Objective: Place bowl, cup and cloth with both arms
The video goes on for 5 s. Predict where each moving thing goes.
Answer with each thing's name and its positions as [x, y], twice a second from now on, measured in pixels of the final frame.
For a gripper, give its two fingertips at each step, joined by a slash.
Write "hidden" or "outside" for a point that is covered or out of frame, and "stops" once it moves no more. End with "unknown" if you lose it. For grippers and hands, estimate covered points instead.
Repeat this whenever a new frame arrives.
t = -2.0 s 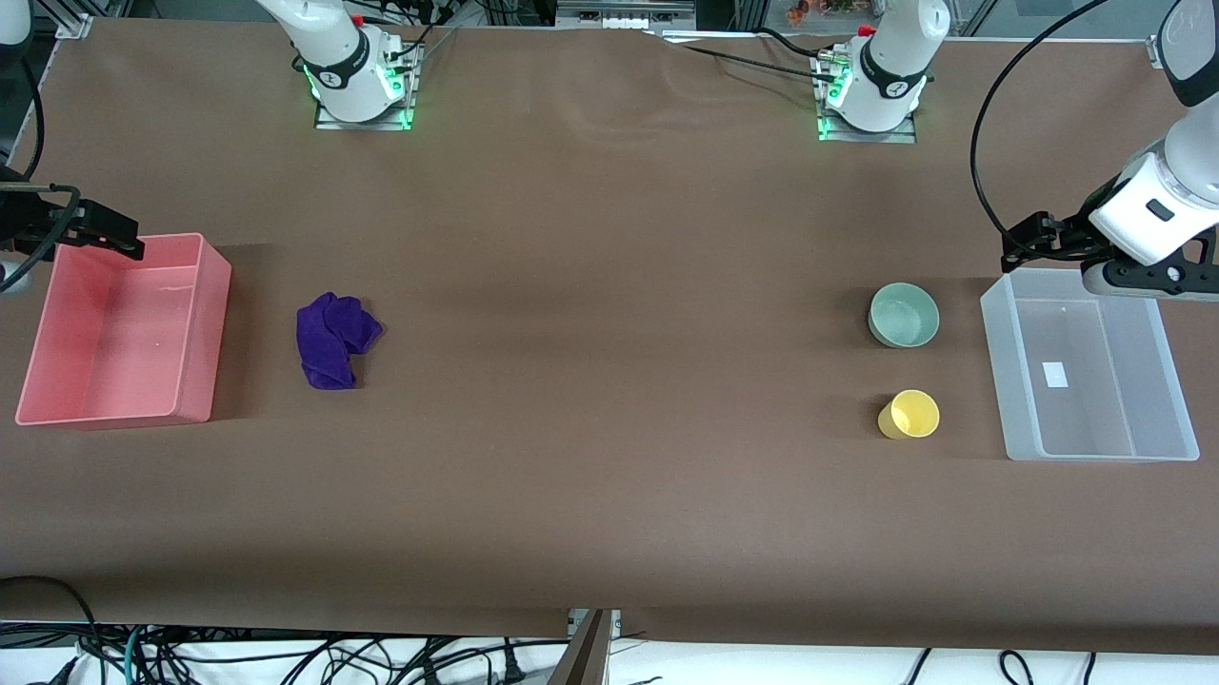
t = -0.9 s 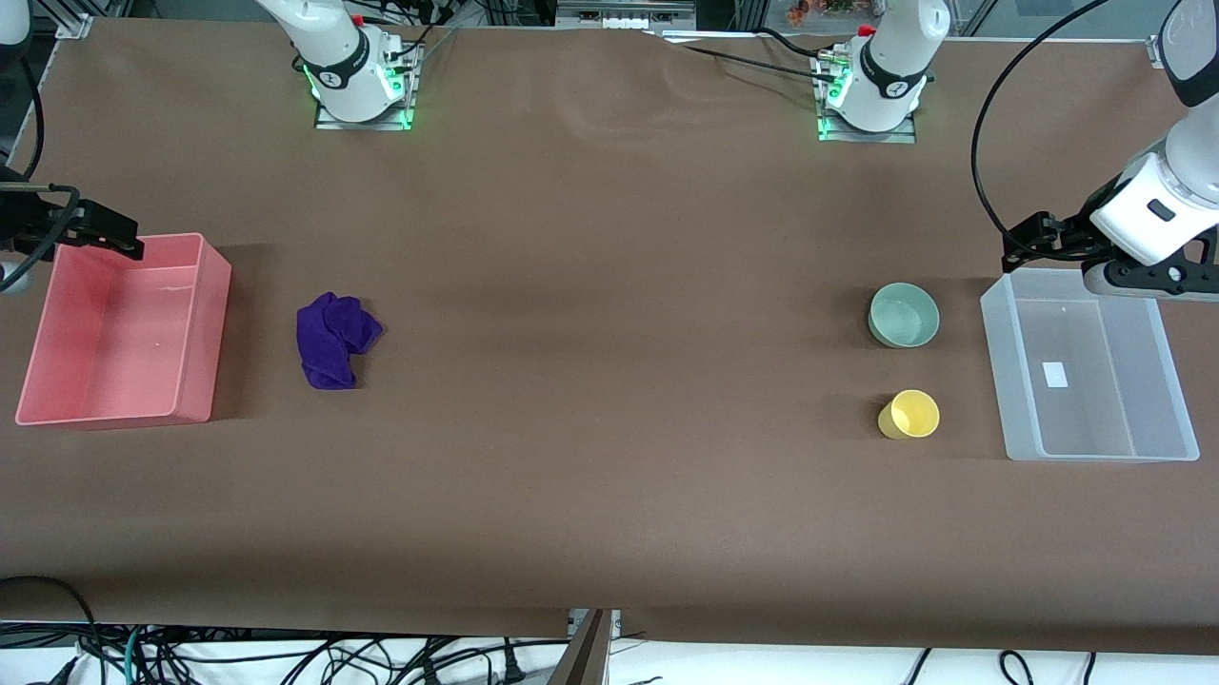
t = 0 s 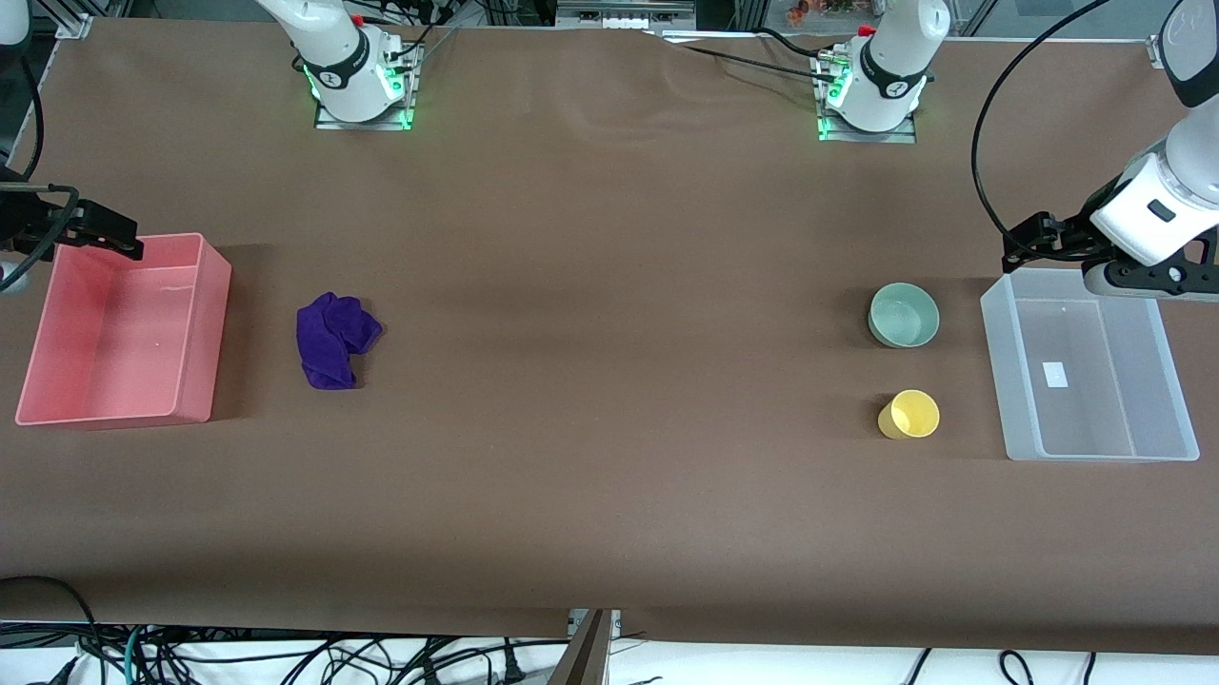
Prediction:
purple cloth: [337, 341] [337, 341] [337, 341] [337, 341] [337, 341] [337, 341] [337, 341] [322, 339] [172, 297] [100, 284] [122, 300]
green bowl: [903, 314] [903, 314] [903, 314] [903, 314] [903, 314] [903, 314] [903, 314] [903, 314] [907, 309] [947, 305] [1059, 296]
robot's left gripper: [1007, 265]/[1079, 270] [1005, 267]/[1076, 271] [1004, 265]/[1076, 270] [981, 247]/[1047, 252] [927, 292]/[982, 301] [902, 302]/[944, 329] [902, 306]/[941, 339] [903, 317]/[934, 344] [917, 330]/[921, 333] [963, 327]/[965, 328] [1084, 325]/[1085, 326]
robot's right gripper: [54, 253]/[136, 252] [54, 253]/[136, 252] [59, 257]/[140, 256] [143, 323]/[210, 320] [232, 357]/[288, 353] [281, 348]/[330, 350] [314, 337]/[351, 341] [315, 338]/[321, 339] [173, 292]/[180, 291] [79, 279]/[87, 278] [121, 298]/[127, 297]

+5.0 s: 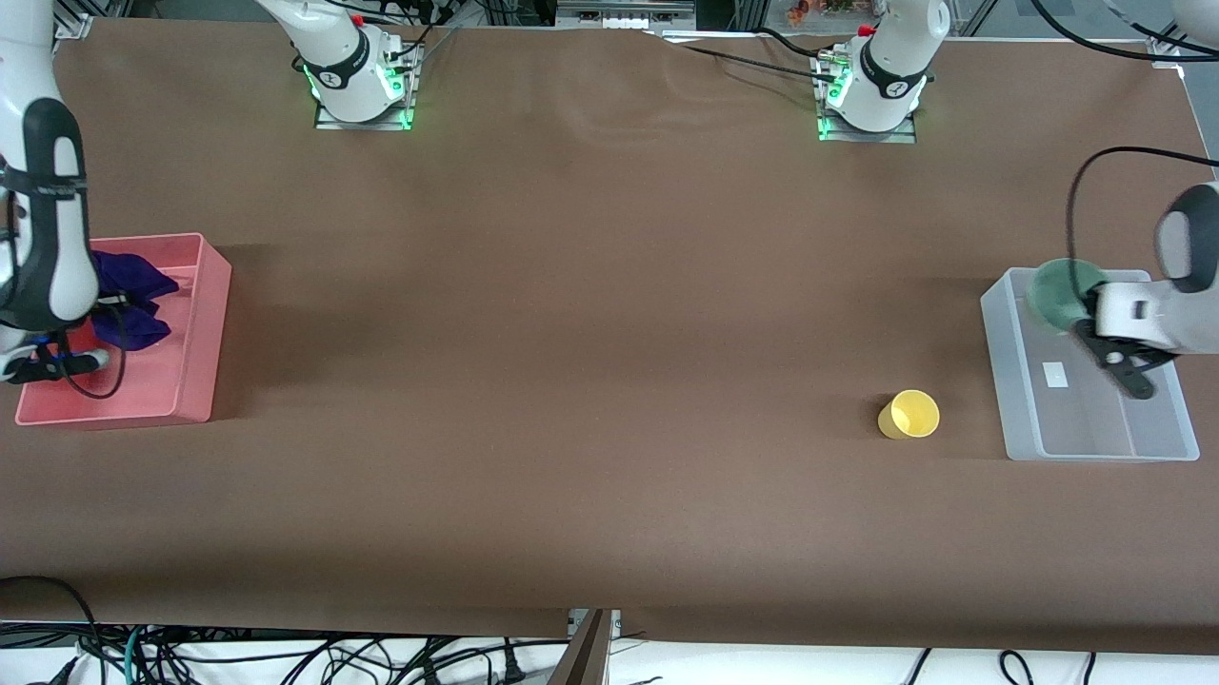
purple cloth: [124, 301] [148, 306] stops
green bowl: [1067, 295] [1091, 335] [1063, 352] [1062, 355] [1061, 358] hidden hidden hidden hidden hidden [1063, 362]
yellow cup: [909, 415] [909, 415] [909, 415] [909, 415] [909, 415] [909, 415] [909, 415] [909, 415] [954, 387] [1009, 352] [1064, 318]
robot's left gripper: [1091, 324]/[1092, 326] [1117, 363]/[1118, 365] [1087, 378]/[1089, 381] [1093, 369]/[1119, 403] [1045, 375]/[1090, 425] [923, 388]/[973, 421] [911, 401]/[959, 430] [909, 411]/[933, 426] [939, 406]/[940, 407] [1069, 347]/[1071, 348] [1088, 326]/[1089, 327]
robot's right gripper: [123, 299]/[129, 298] [140, 305]/[149, 303] [81, 303]/[128, 298] [66, 294]/[132, 281] [109, 270]/[183, 259] [49, 240]/[133, 231] stops

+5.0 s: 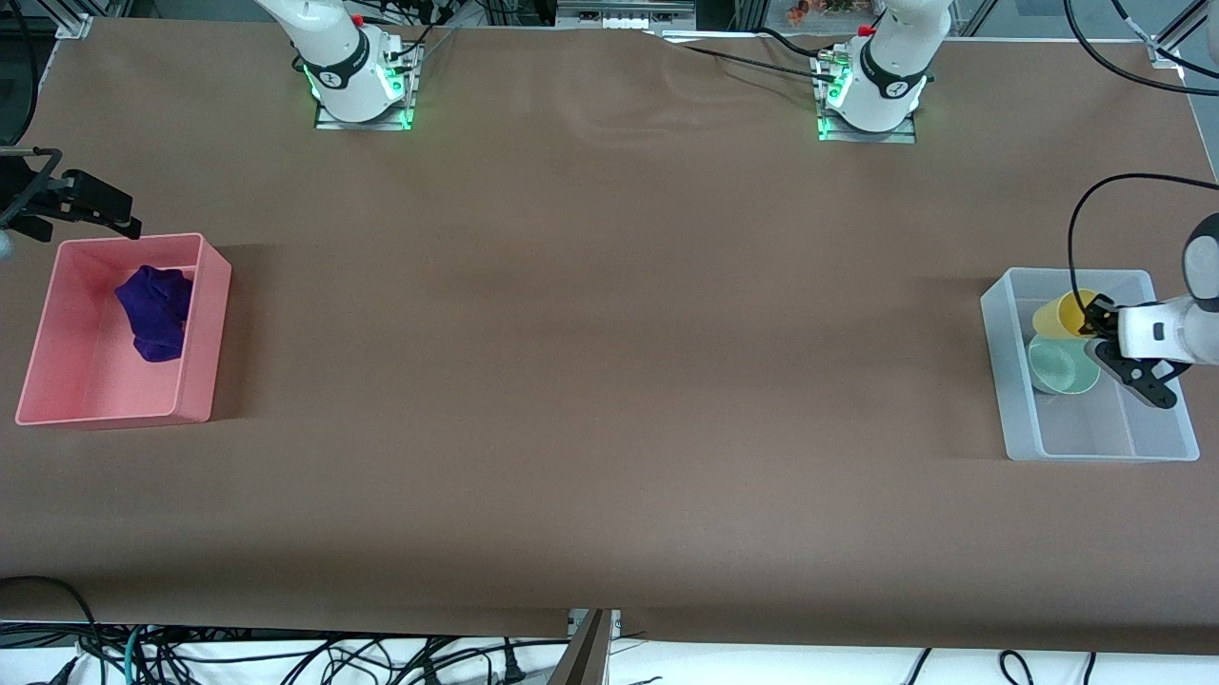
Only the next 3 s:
yellow cup: [1067, 316] [1057, 327] [1057, 337] stops
robot's left gripper: [1086, 327]/[1088, 328] [1075, 339]/[1076, 340] [1077, 348]/[1078, 349] [1087, 340]/[1116, 366] [1068, 294]/[1123, 332] [1008, 271]/[1080, 293] [1018, 291]/[1089, 301]

